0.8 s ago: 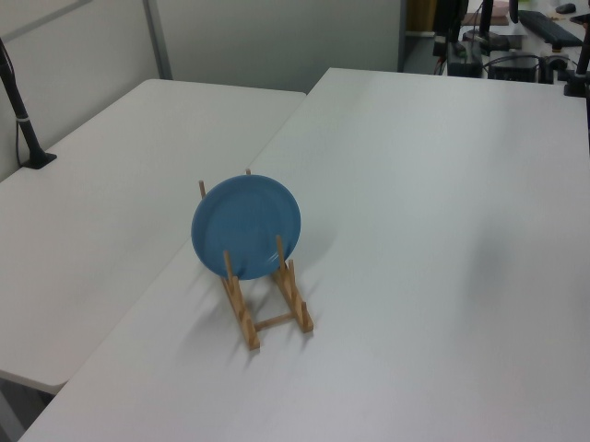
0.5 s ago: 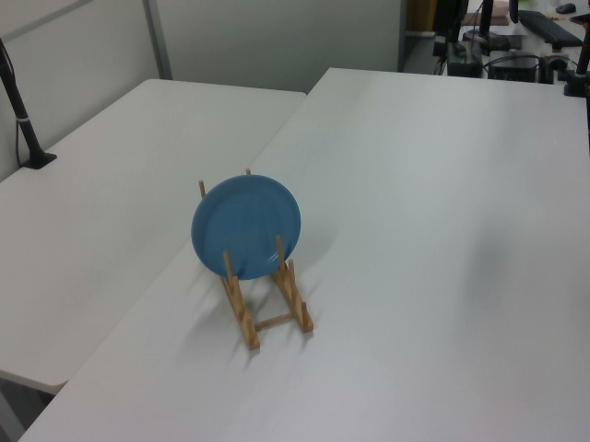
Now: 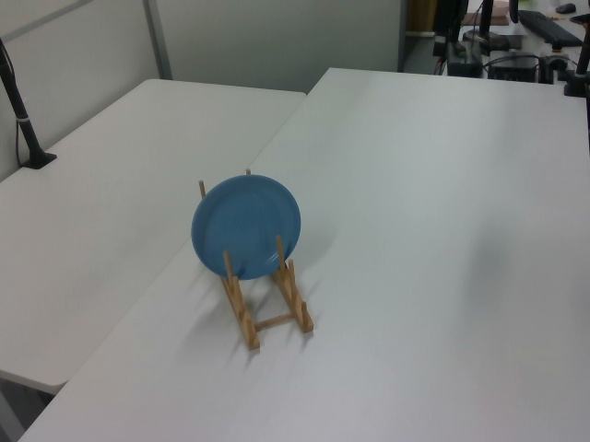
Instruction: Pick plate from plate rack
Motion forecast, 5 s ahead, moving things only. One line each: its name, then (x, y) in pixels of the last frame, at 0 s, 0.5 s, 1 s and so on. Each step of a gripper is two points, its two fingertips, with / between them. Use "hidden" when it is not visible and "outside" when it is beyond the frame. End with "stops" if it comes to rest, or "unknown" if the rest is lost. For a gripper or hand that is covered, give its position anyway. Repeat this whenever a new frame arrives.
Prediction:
blue plate: (246, 227) (246, 227) (246, 227) (246, 227) (246, 227) (246, 227) (246, 227) (240, 219) (234, 171) (273, 126) (390, 87)
gripper: (451, 42)/(439, 56) (448, 42)/(442, 56) (433, 48)/(440, 64) (375, 48)/(378, 67) (319, 110)/(310, 138) (294, 168)/(279, 199) (283, 182)/(271, 208) (276, 196)/(274, 200) (268, 154)/(266, 157) (307, 106)/(305, 108) (404, 61)/(404, 62)

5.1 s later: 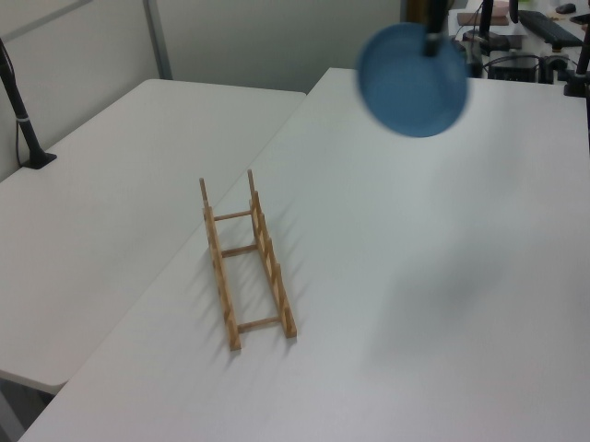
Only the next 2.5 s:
blue plate: (413, 80) (465, 121) (458, 159) (450, 182) (448, 195) (445, 196)
gripper: (425, 56)/(426, 57) (473, 98)/(474, 98) (471, 142)/(471, 142) (462, 171)/(461, 171) (460, 169)/(458, 170) (447, 127)/(438, 129)

